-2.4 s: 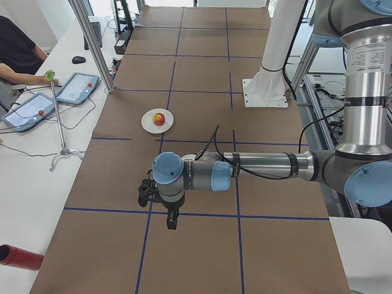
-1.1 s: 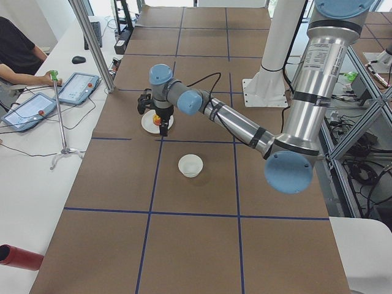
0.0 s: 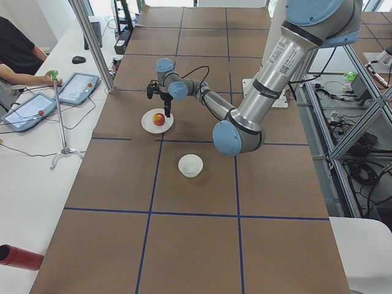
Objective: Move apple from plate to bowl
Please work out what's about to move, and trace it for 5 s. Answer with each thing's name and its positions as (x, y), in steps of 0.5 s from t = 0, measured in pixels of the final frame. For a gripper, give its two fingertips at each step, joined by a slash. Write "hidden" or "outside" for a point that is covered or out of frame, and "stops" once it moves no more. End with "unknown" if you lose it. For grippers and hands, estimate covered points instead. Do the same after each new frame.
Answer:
red and yellow apple: (159, 119) (159, 119) (159, 119) (159, 119) (159, 117) (160, 113) (161, 109) (169, 120) (178, 136) (182, 149) (184, 156)
robot's left gripper: (168, 117)/(169, 106) (160, 121)/(161, 110) (157, 123)/(158, 112) (156, 124)/(157, 113) (157, 126)/(158, 115) (158, 125)/(159, 117) (158, 116)/(159, 107) (168, 121)/(170, 111) (176, 144)/(178, 134) (179, 158)/(181, 147) (180, 165)/(183, 154)

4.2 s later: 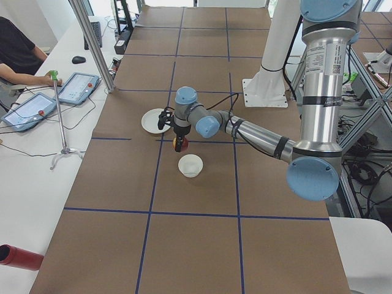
red and yellow apple: (181, 144) (183, 152) (185, 159) (189, 161) (192, 164) (193, 166) (193, 167) (193, 167) (193, 167) (193, 167) hidden
robot's left gripper: (178, 151)/(180, 140) (179, 162)/(181, 151) (183, 166)/(185, 155) (187, 168)/(189, 158) (189, 170)/(191, 160) (189, 170)/(191, 160) (189, 170)/(191, 156) (188, 160)/(192, 147) (163, 157)/(172, 144) (150, 184)/(158, 167) (165, 211)/(170, 190)

